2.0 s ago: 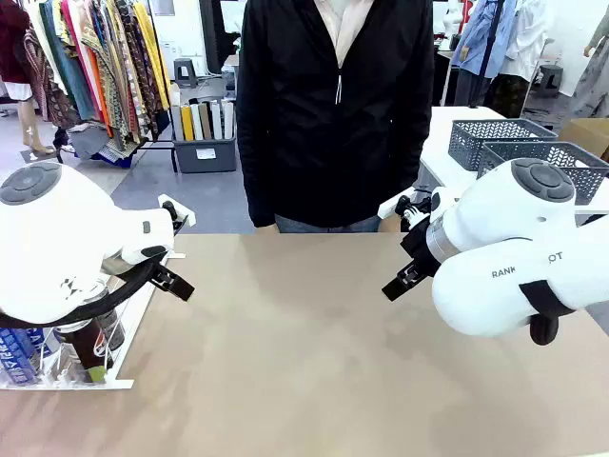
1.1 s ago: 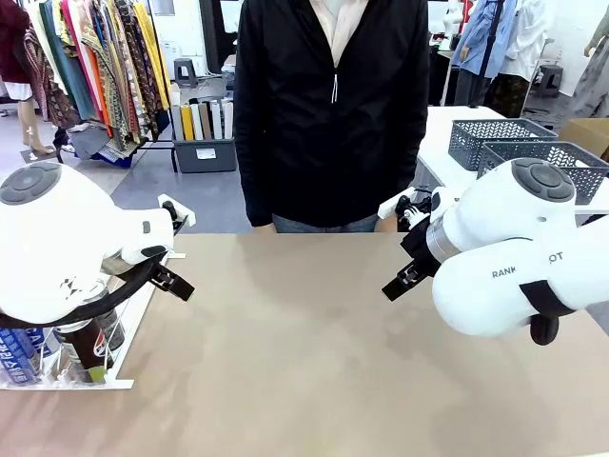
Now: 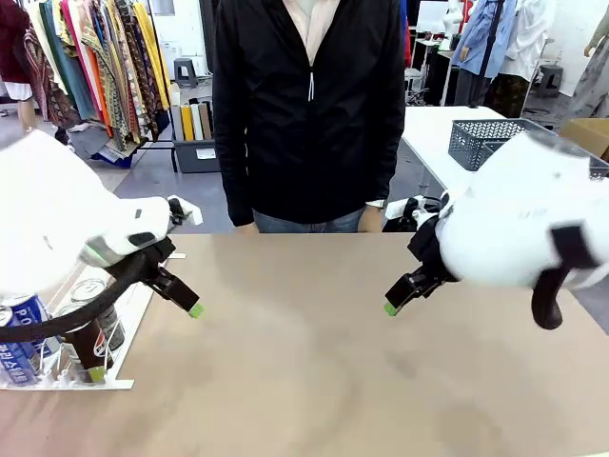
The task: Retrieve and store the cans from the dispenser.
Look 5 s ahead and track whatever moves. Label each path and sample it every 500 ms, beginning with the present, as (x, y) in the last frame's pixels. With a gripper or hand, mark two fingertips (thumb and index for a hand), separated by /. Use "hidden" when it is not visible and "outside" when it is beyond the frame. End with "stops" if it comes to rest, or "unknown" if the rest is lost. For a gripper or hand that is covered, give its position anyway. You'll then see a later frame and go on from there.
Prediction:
gray perforated plastic basket: (543, 174) (543, 174) (543, 174) (543, 174) (546, 180) (534, 215) (499, 270) (482, 294) stops
hand on the left: (258, 245)/(251, 256) (285, 245)/(278, 258) (312, 246)/(304, 259) (450, 200)/(451, 214) (512, 165)/(520, 180) (479, 185)/(482, 201) (424, 206)/(420, 234) (396, 217)/(394, 243) (361, 219)/(362, 237) (317, 234)/(312, 248) (310, 236)/(304, 249)
hand on the right: (360, 231)/(365, 244) (385, 220)/(391, 233) (411, 208)/(417, 222) (456, 164)/(465, 170) (483, 148)/(495, 144) (492, 172)/(502, 167) (491, 210)/(502, 206) (479, 225)/(489, 220) (454, 220)/(462, 220) (410, 227)/(417, 237) (412, 228)/(418, 239)
robot's left gripper: (196, 312)/(169, 292) (87, 232)/(64, 247) outside outside outside outside (10, 273)/outside (1, 275)/outside (7, 303)/outside (14, 327)/outside (23, 333)/outside
robot's right gripper: (421, 292)/(388, 307) (498, 242)/(482, 213) outside outside stops

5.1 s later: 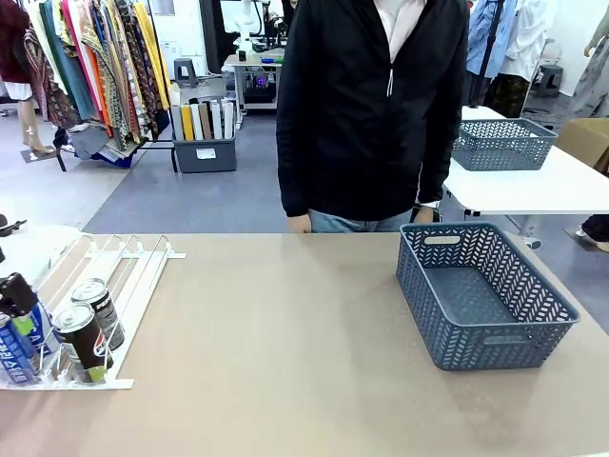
blue Pocari Sweat can: (12, 347) (12, 347) (11, 347) (7, 335) (0, 312) hidden hidden (166, 221) (205, 246) (254, 277) (304, 308)
blue Pocari Sweat can: (31, 324) (31, 324) (31, 324) (31, 324) (26, 330) (14, 347) stops
hand on the left: (310, 235)/(304, 248) (309, 237)/(304, 250) (293, 238)/(287, 252) (282, 241)/(275, 254) stops
hand on the right: (415, 228)/(421, 239) (416, 229)/(422, 241) (395, 232)/(401, 244) (382, 233)/(387, 246) stops
robot's left gripper: (24, 334)/outside (25, 335)/outside (16, 339)/outside (16, 338)/outside outside outside outside (101, 201)/(78, 190) (299, 273)/(280, 259) (314, 299)/(295, 286) (312, 307)/(295, 292)

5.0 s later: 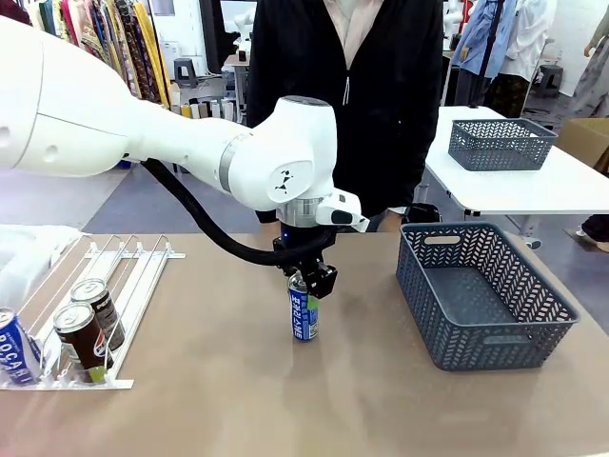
blue Pocari Sweat can: (304, 308) (305, 308) (305, 308) (305, 308) (305, 308) (305, 308) (356, 250) (413, 214) (465, 252) (469, 262) (469, 262)
hand on the left: (284, 242)/(277, 255) (282, 243)/(276, 256) (275, 241)/(269, 253) (265, 235)/(258, 248) (277, 224)/(274, 237) (322, 275)/(295, 290) (370, 222)/(352, 244) (427, 193)/(416, 218) (479, 229)/(471, 249) (441, 217)/(433, 233) (315, 212)/(306, 217)
hand on the right: (379, 233)/(384, 246) (381, 234)/(387, 246) (382, 235)/(388, 247) (383, 235)/(388, 248) (383, 234)/(389, 247) (383, 231)/(390, 243) outside outside outside outside (415, 235)/(421, 246)
robot's left gripper: (312, 307)/(295, 292) (315, 309)/(292, 290) (300, 259)/(269, 236) (97, 220)/(78, 222) outside outside outside outside outside outside outside

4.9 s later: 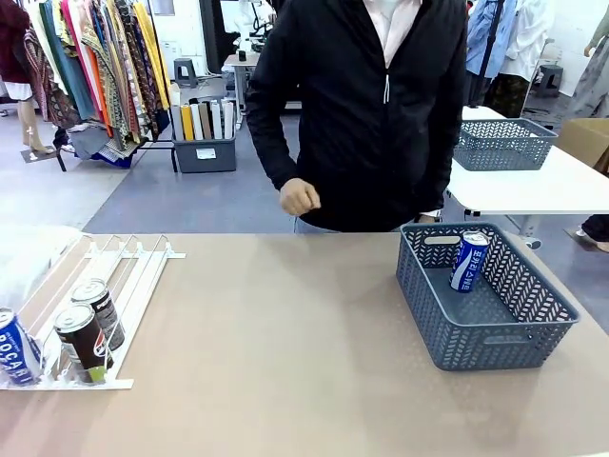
blue Pocari Sweat can: (14, 347) (14, 347) (14, 347) (14, 347) (15, 347) (15, 345) (11, 337) hidden hidden hidden (211, 230)
hand on the left: (319, 206)/(309, 208) (299, 237)/(292, 249) (304, 236)/(297, 249) (302, 239)/(295, 252) (294, 238)/(287, 251) (283, 240)/(277, 253) (274, 243)/(268, 255) (270, 244)/(263, 257) stops
hand on the right: (417, 235)/(422, 247) (410, 233)/(416, 245) (416, 232)/(421, 244) (417, 233)/(423, 244) (408, 234)/(414, 245) (390, 235)/(396, 247) (383, 236)/(388, 248) (378, 237)/(383, 248) stops
robot's left gripper: outside (12, 313)/outside (32, 333)/outside (29, 340)/outside (24, 340)/outside (18, 340)/outside (1, 320)/outside outside outside outside (211, 226)/(187, 213)

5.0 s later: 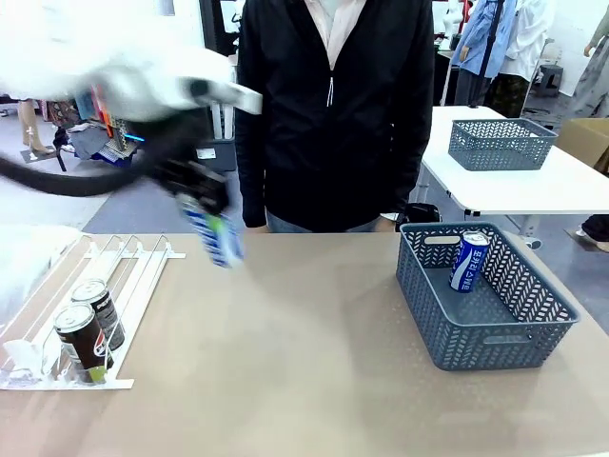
blue Pocari Sweat can: (211, 230) (305, 318) (292, 301) (304, 297) (307, 311) (307, 312) (307, 314) (307, 314) (307, 314) (308, 314) (404, 206)
hand on the left: (269, 246)/(263, 258) (269, 246)/(263, 258) (271, 246)/(265, 258) (272, 245)/(265, 257) outside (272, 244)/(265, 256) (272, 244)/(265, 256) outside (292, 215)/(289, 226) (325, 288)/(316, 308) (406, 176)/(402, 205)
hand on the right: (375, 237)/(381, 248) (375, 237)/(381, 248) (375, 237)/(381, 248) (375, 237)/(381, 248) (377, 238)/(382, 249) (378, 238)/(383, 249) (378, 238)/(383, 249) (378, 238)/(383, 249) (378, 237)/(383, 248) (382, 231)/(388, 243) (386, 228)/(393, 240)
robot's left gripper: (211, 226)/(187, 213) (309, 321)/(293, 301) (295, 308)/(283, 285) (309, 301)/(291, 282) (318, 310)/(295, 298) (317, 315)/(294, 302) (328, 312)/(290, 290) (290, 278)/(252, 260) (109, 254)/(97, 268) (3, 240)/(24, 277) (24, 240)/(35, 273)

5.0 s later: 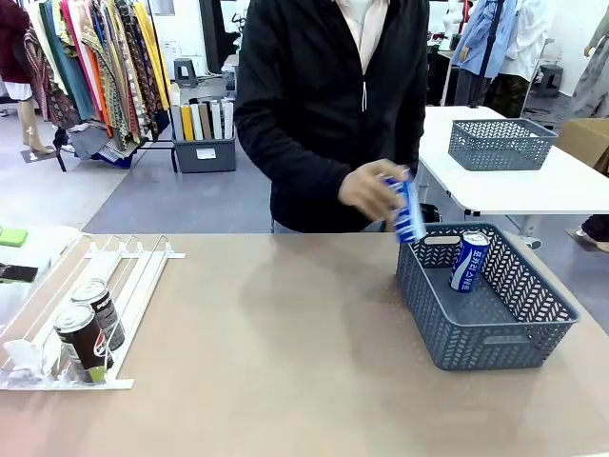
gray perforated plastic basket: (485, 296) (485, 296) (485, 296) (485, 296) (485, 296) (485, 296) (486, 295) (517, 232) (540, 179) (545, 175) (546, 175)
blue Pocari Sweat can: (469, 262) (469, 262) (469, 262) (469, 262) (469, 262) (469, 262) (469, 262) (482, 211) (512, 173) (527, 171) (530, 171)
blue Pocari Sweat can: (404, 206) (431, 261) (433, 262) (433, 262) (433, 262) (433, 262) (433, 262) (461, 216) (512, 184) (533, 178) (535, 178)
black Pepsi can: (84, 344) (84, 344) (84, 344) (84, 344) (84, 344) (84, 344) (84, 344) (84, 344) (84, 344) (83, 345) (71, 330)
hand on the left: (406, 176)/(402, 205) (454, 242)/(441, 262) (366, 211)/(360, 222) (290, 232)/(283, 240) (312, 234)/(306, 244) (354, 222)/(348, 234) (410, 229)/(403, 265) (440, 191)/(451, 218) (499, 172)/(511, 187) (519, 169)/(527, 182) (390, 220)/(385, 233)
hand on the right: (386, 228)/(393, 240) outside (410, 231)/(415, 243) (416, 235)/(421, 246) (418, 233)/(424, 242) (425, 219)/(435, 224) (482, 227)/(495, 226) (474, 181)/(482, 175) (472, 151)/(480, 146) (483, 149)/(491, 145) (425, 216)/(433, 218)
robot's left gripper: (24, 240)/(35, 273) (21, 240)/(33, 274) (28, 249)/(30, 279) (32, 288)/outside (34, 294)/outside (49, 290)/outside (97, 305)/(41, 310) (105, 333)/(49, 338) (108, 332)/(53, 337) (101, 336)/(64, 339) (95, 328)/(58, 332)

